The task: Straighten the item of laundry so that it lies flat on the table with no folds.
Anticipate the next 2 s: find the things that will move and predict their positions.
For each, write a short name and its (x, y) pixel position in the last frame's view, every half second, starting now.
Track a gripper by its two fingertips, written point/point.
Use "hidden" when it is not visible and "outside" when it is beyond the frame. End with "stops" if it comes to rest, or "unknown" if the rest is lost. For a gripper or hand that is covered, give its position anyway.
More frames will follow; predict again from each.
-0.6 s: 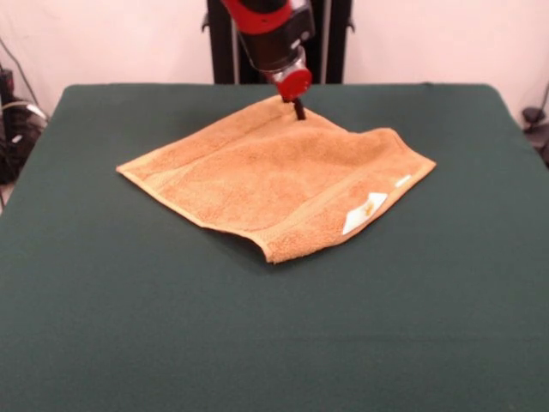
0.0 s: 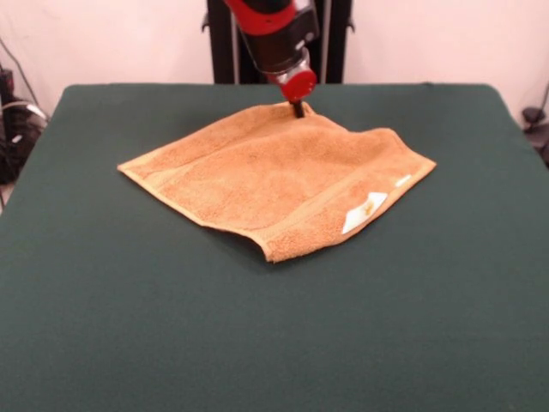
orange towel: (275, 176) (275, 175) (270, 169) (262, 162) (256, 159)
gripper: (297, 114)/(297, 114) (296, 113)/(296, 113) (285, 101)/(285, 101) (265, 84)/(265, 84) (253, 79)/(253, 79)

